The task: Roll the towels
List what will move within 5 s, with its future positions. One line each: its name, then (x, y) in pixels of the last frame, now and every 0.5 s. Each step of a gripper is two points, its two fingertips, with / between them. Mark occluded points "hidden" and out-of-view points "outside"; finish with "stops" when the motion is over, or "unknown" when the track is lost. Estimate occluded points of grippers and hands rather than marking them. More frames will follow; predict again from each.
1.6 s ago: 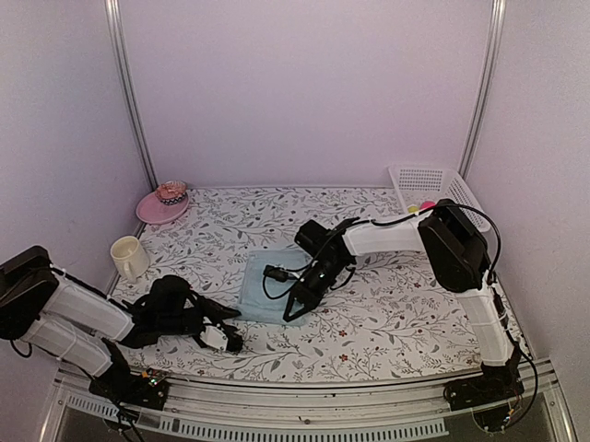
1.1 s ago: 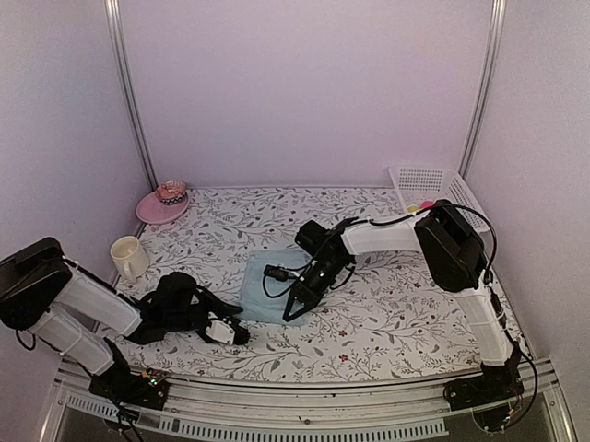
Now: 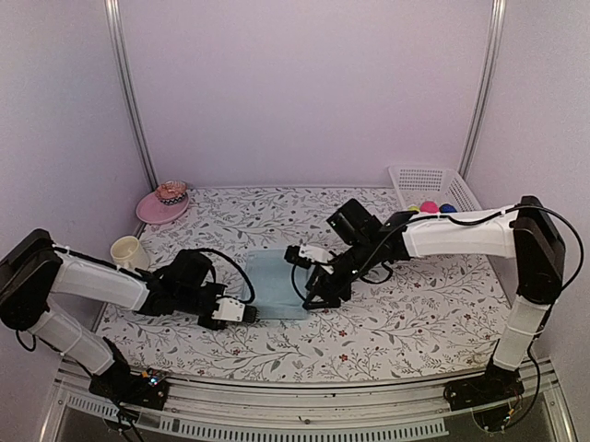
light blue towel: (276, 285) (276, 285) (275, 285) (274, 285) (272, 286) (264, 296) (266, 298) (269, 299) stops
robot's left gripper: (243, 313)/(243, 313) (242, 313)/(242, 314) (242, 314)/(242, 314) (241, 314)/(241, 314) (237, 301)/(234, 316) (226, 307)/(224, 326) (234, 311)/(231, 331) (238, 314)/(235, 331) (240, 320)/(239, 323) (242, 320)/(242, 323) (243, 316)/(243, 318)
robot's right gripper: (304, 309)/(307, 292) (288, 335)/(287, 308) (289, 332)/(288, 307) (285, 322)/(285, 306) (281, 316)/(281, 312) (275, 327)/(275, 324) (276, 328)/(276, 326) (277, 329)/(278, 327) (277, 330)/(279, 326) (290, 325)/(292, 309) (288, 339)/(286, 315)

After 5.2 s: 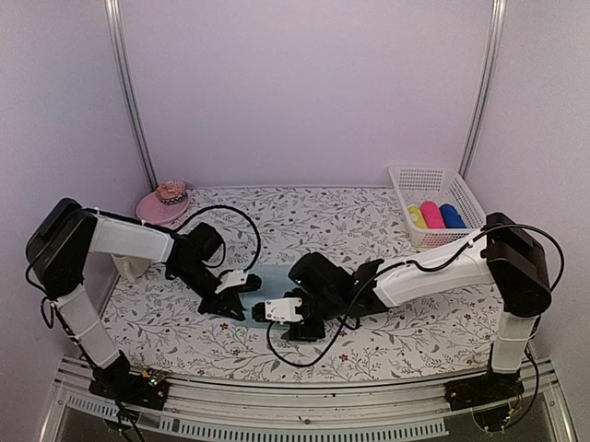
light blue towel: (270, 296) (268, 296) (266, 295) (263, 294) (262, 306) (264, 307) (265, 308) (266, 308) (266, 308) (274, 306) (276, 304)
robot's left gripper: (243, 316)/(243, 318) (243, 315)/(243, 317) (243, 313)/(241, 318) (230, 290)/(228, 308) (223, 307)/(221, 330) (231, 316)/(228, 338) (235, 316)/(232, 333) (237, 312)/(235, 327) (237, 319)/(237, 320) (241, 317)/(241, 319) (244, 320)/(244, 321)
robot's right gripper: (283, 338)/(281, 314) (283, 336)/(281, 318) (281, 324)/(281, 314) (277, 324)/(277, 317) (272, 332)/(273, 327) (274, 329)/(275, 325) (275, 328)/(276, 326) (275, 329)/(276, 326) (276, 329)/(277, 325) (286, 327)/(288, 316) (299, 340)/(298, 316)

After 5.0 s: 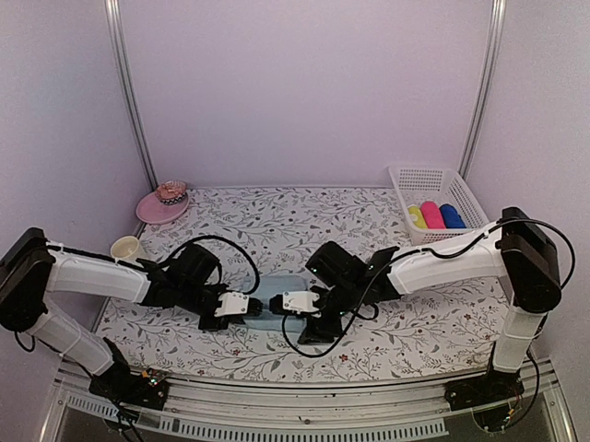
light blue towel: (276, 304) (274, 303) (272, 302) (269, 301) (262, 304) (257, 311) (257, 314) (258, 314) (260, 316) (263, 317) (267, 316)
robot's left gripper: (244, 319)/(244, 321) (243, 319)/(243, 320) (244, 318)/(244, 319) (243, 317)/(243, 319) (235, 291)/(235, 313) (226, 308)/(224, 334) (235, 323)/(231, 344) (239, 314)/(237, 335) (240, 316)/(239, 331) (244, 318)/(243, 323) (249, 318)/(247, 325)
robot's right gripper: (299, 342)/(298, 318) (287, 335)/(286, 307) (283, 338)/(281, 312) (284, 328)/(285, 308) (278, 323)/(279, 313) (265, 332)/(266, 325) (264, 329)/(267, 325) (263, 329)/(266, 325) (263, 331)/(266, 327) (267, 329)/(272, 322) (275, 310)/(287, 294)

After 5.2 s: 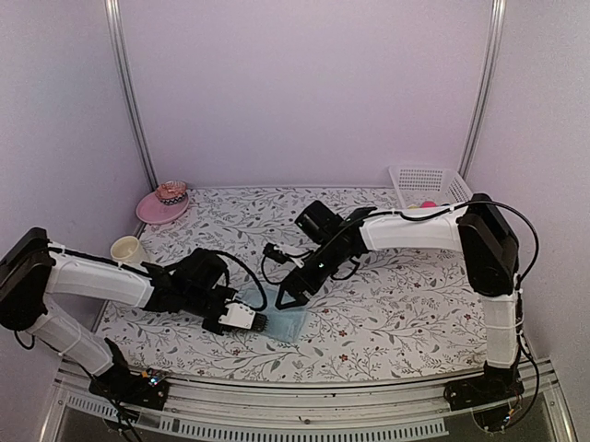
light blue towel: (268, 316) (269, 315) (268, 314) (267, 312) (268, 309) (268, 307) (269, 304) (271, 303) (274, 300) stops
robot's left gripper: (250, 317)/(248, 324) (251, 315)/(248, 322) (251, 312)/(249, 318) (252, 310)/(249, 314) (254, 306)/(251, 311) (254, 303)/(252, 308) (255, 300)/(252, 307) (256, 287)/(254, 302) (255, 273)/(256, 302) (255, 263)/(262, 291) (259, 254)/(267, 283)
robot's right gripper: (278, 307)/(291, 292) (283, 307)/(296, 294) (292, 301)/(305, 285) (279, 303)/(292, 296) (279, 304)/(291, 299) (279, 301)/(291, 298) (280, 301)/(290, 299) (279, 302)/(289, 300) (277, 301)/(286, 299) (277, 302)/(285, 301) (279, 306)/(281, 306)

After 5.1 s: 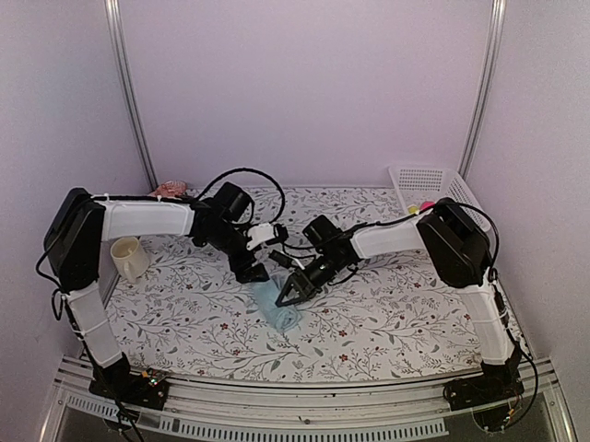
light blue towel: (276, 303) (288, 289) (333, 233) (414, 172) (433, 192) (426, 204) (423, 206) stops
robot's left gripper: (259, 250)/(267, 280) (242, 233)/(251, 263) (207, 244)/(218, 272) (209, 253)/(217, 282) (211, 260)/(217, 289) (211, 264)/(216, 292) stops
robot's right gripper: (278, 307)/(279, 307) (287, 309)/(288, 309) (333, 250)/(334, 250) (414, 173)/(415, 174) (439, 200)/(440, 201) (429, 211)/(429, 212) (427, 214)/(427, 216) (430, 212)/(434, 217) (432, 203)/(438, 206) (404, 189)/(417, 189) (402, 196)/(418, 193)

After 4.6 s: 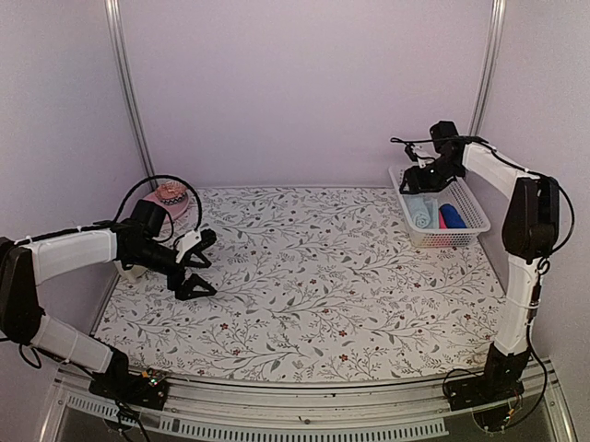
robot's right gripper: (401, 191)/(416, 190) (403, 196)/(418, 193) (404, 200)/(417, 198) (407, 206)/(420, 205) (414, 213)/(427, 211) (413, 217)/(427, 214) (416, 216)/(422, 215) (419, 213)/(423, 213) (416, 214)/(419, 214) (414, 216)/(419, 217) (419, 211)/(430, 211)

